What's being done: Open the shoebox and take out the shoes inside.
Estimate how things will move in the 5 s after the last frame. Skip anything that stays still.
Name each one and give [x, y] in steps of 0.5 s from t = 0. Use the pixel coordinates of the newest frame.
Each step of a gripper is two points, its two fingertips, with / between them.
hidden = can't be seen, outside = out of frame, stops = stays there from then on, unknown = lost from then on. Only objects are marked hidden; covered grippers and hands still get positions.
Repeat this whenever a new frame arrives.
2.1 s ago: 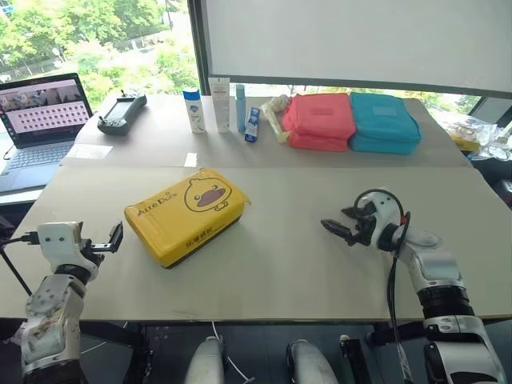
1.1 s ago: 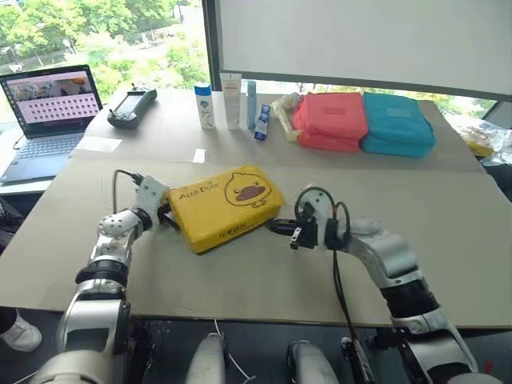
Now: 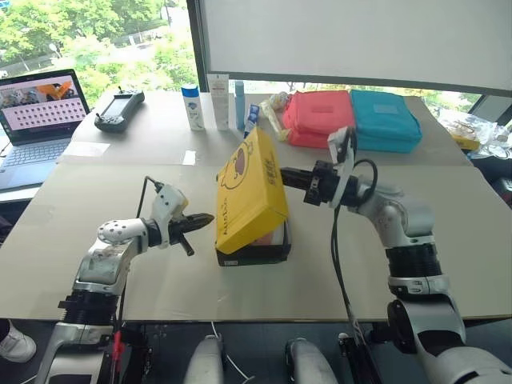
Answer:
shoebox with yellow lid: [252, 205] [229, 211] [209, 219] [206, 220] [206, 220] [207, 220] [207, 219] [205, 219] [203, 212] [210, 210] [196, 216]
pink child's shoe: hidden hidden [227, 210] [227, 210] [227, 210] [228, 210] [229, 210] [226, 210] [223, 194] [266, 66] [377, 132]
pink child's shoe: [266, 216] [261, 216] [256, 217] [254, 217] [254, 217] [254, 217] [253, 217] [252, 216] [253, 212] [259, 213] [246, 214]
left gripper: [214, 218]/[213, 216] [157, 197]/[155, 195] [113, 191]/[111, 186] [126, 219]/[122, 203] [128, 233]/[114, 195] [125, 234]/[109, 197] [130, 227]/[115, 191] [134, 226]/[118, 190] [139, 222]/[123, 187] [152, 206]/[137, 172] [162, 217]/[148, 183]
right gripper: [266, 175]/[267, 172] [222, 182]/[224, 180] [198, 202]/[201, 194] [236, 214]/[241, 185] [233, 214]/[232, 180] [234, 220]/[226, 186] [237, 221]/[227, 194] [236, 214]/[230, 202] [225, 182]/[224, 175] [277, 64]/[278, 58] [385, 130]/[384, 122]

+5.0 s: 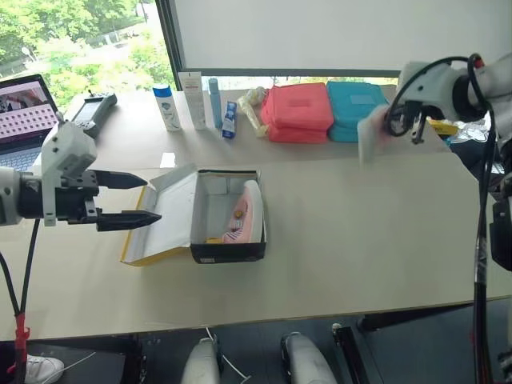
shoebox with yellow lid: [196, 216] [197, 215] [198, 214] [199, 213] [201, 213] [206, 214] [209, 218] [209, 210] [195, 212] [200, 215] [202, 213]
pink child's shoe: [377, 132] [330, 170] [289, 198] [289, 197] [291, 197] [293, 198] [294, 198] [293, 198] [283, 202] [284, 201] [288, 200]
pink child's shoe: [246, 214] [247, 214] [248, 213] [248, 213] [251, 212] [257, 211] [258, 210] [260, 210] [246, 212] stops
left gripper: [162, 217]/[148, 183] [163, 222]/[147, 188] [167, 224]/[150, 191] [174, 224]/[159, 190] [176, 225]/[159, 192] [178, 226]/[159, 193] [184, 226]/[166, 195] [186, 224]/[168, 192] [189, 222]/[170, 190] [190, 221]/[172, 189] [192, 218]/[173, 186]
right gripper: [385, 130]/[384, 122] [327, 145]/[327, 124] [268, 163]/[262, 123] [263, 217]/[234, 191] [262, 225]/[228, 215] [265, 222]/[237, 217] [264, 221]/[239, 215] [264, 226]/[248, 225] [254, 226]/[239, 224] [250, 218]/[207, 188] [251, 203]/[209, 160]

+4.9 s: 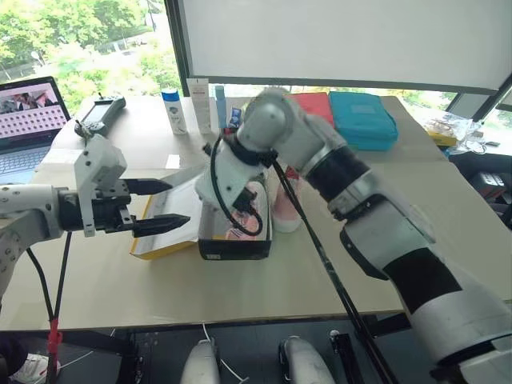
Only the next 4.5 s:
pink child's shoe: [249, 213] [249, 213] [252, 213] [250, 214] [241, 210] [228, 183] [289, 132] [343, 174] [355, 206] [355, 206]
left gripper: [191, 218]/[173, 186] [193, 218]/[176, 186] [193, 218]/[176, 186] [192, 220]/[175, 189] [193, 218]/[175, 187] [195, 214]/[178, 182] [197, 210]/[181, 179] [203, 208]/[186, 178] [200, 210]/[182, 184] [145, 212]/[112, 204]
right gripper: [250, 202]/[205, 152] [258, 210]/[224, 190] [234, 233]/[215, 204] [238, 242]/[223, 217] [223, 232]/[220, 221] [208, 183]/[207, 175] [276, 122]/[278, 115] [329, 169]/[332, 163] [347, 210]/[356, 197] [384, 200]/[407, 195]

